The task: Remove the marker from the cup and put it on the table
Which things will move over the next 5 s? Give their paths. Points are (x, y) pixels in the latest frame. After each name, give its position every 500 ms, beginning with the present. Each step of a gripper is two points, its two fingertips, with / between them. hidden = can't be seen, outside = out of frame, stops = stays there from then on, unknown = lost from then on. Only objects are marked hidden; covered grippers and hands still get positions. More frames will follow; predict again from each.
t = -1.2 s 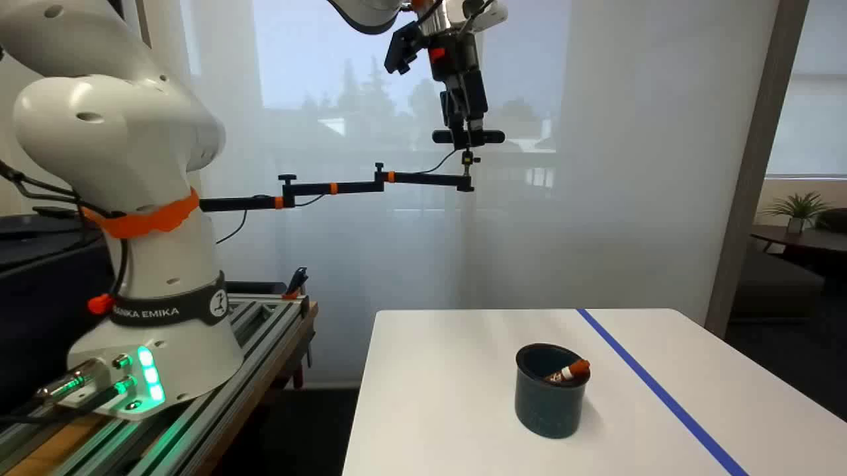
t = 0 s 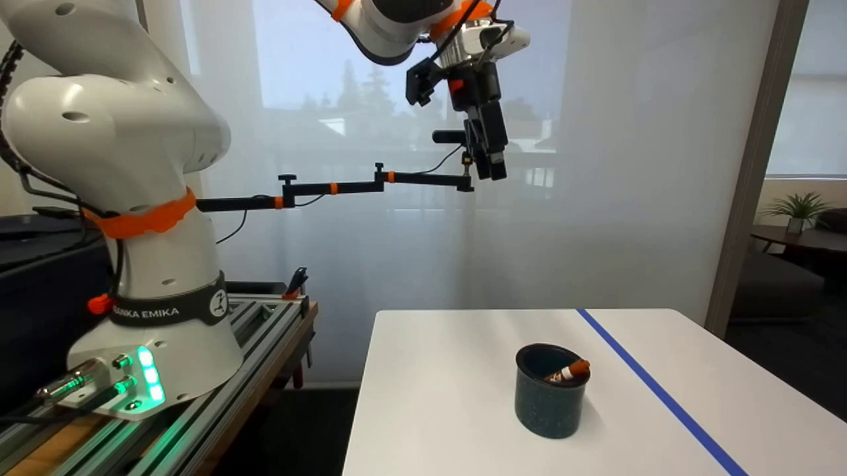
brown marker: (555, 378) (555, 378) (555, 378) (555, 378) (555, 378) (555, 378) (555, 379) (556, 379) (557, 373) (553, 336) (550, 299)
gripper: (501, 180)/(487, 180) (525, 233)/(516, 224) (536, 280)/(529, 263) (554, 321)/(542, 297) (569, 346)/(559, 324) (571, 359)/(565, 345) (566, 372)/(561, 357) (564, 383)/(560, 369) (565, 385)/(563, 378) (572, 358)/(570, 352) (583, 294)/(581, 290)

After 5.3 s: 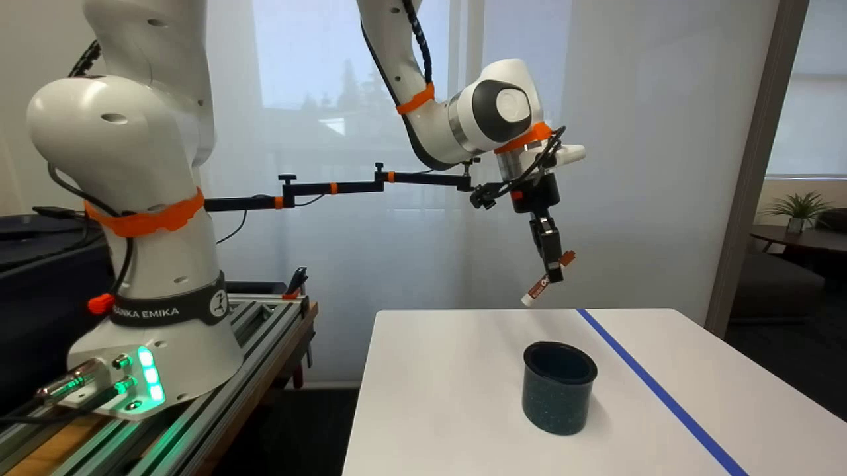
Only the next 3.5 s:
brown marker: (548, 279) (539, 305) (531, 331) (525, 348) stops
gripper: (558, 281)/(556, 278) (525, 315)/(523, 312) (524, 345)/(521, 341) (537, 358)/(531, 350) (559, 327)/(543, 312) (567, 267)/(557, 262) (523, 232)/(518, 230) (524, 240)/(519, 238)

